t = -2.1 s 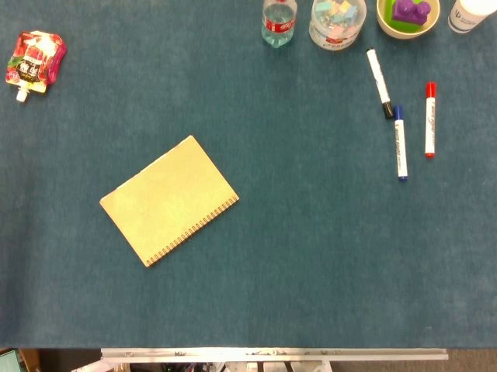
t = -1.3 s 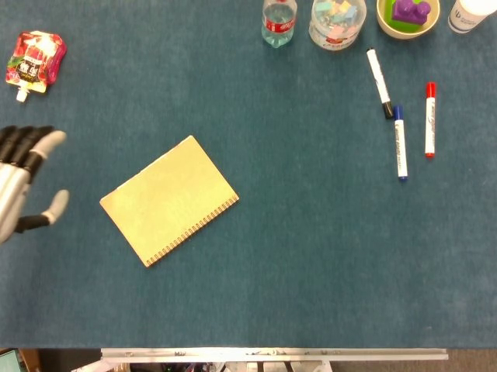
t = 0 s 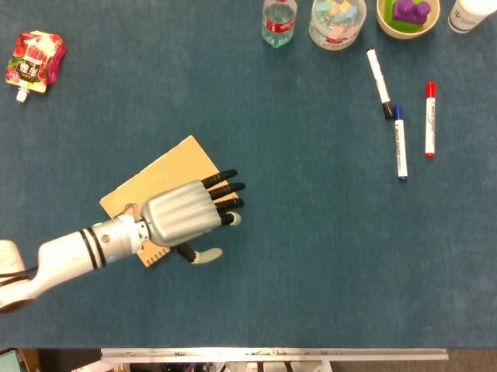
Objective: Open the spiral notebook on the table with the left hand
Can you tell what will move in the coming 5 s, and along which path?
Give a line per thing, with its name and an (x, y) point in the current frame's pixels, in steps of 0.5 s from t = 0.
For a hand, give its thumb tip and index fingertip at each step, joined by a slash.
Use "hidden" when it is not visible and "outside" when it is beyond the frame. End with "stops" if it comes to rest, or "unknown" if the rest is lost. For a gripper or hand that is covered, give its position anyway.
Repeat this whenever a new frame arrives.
tan spiral notebook: (169, 201) (169, 201) (169, 201) (160, 198) (142, 190) (136, 188) stops
left robot hand: (221, 252)/(237, 215) (219, 253)/(232, 218) (217, 252)/(229, 219) (208, 229)/(217, 195) (182, 189)/(186, 155) (152, 172)/(168, 143) (124, 179)/(160, 156) (101, 190)/(144, 168) (86, 195)/(130, 169) (89, 200)/(133, 171) (101, 200)/(144, 170)

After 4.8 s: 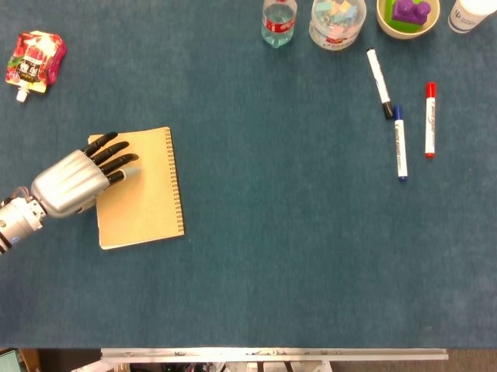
tan spiral notebook: (136, 188) (137, 188) (141, 187) (139, 186) (120, 185) (112, 186) (128, 190) (146, 191) (155, 191) stops
left robot hand: (96, 200)/(139, 170) (107, 200)/(151, 170) (123, 199)/(163, 174) (136, 194)/(152, 187) (129, 194)/(142, 187) (138, 195)/(150, 187) (177, 201)/(193, 190) (207, 212)/(238, 193) (199, 210)/(242, 183) (164, 203)/(199, 176) (156, 212)/(190, 188)

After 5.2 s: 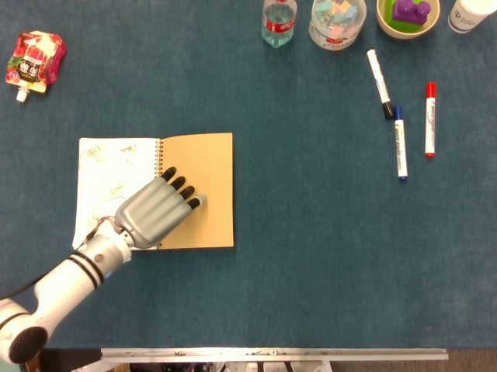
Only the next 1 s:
left robot hand: (167, 219)/(204, 198) (165, 215)/(200, 191) (105, 177)/(132, 132)

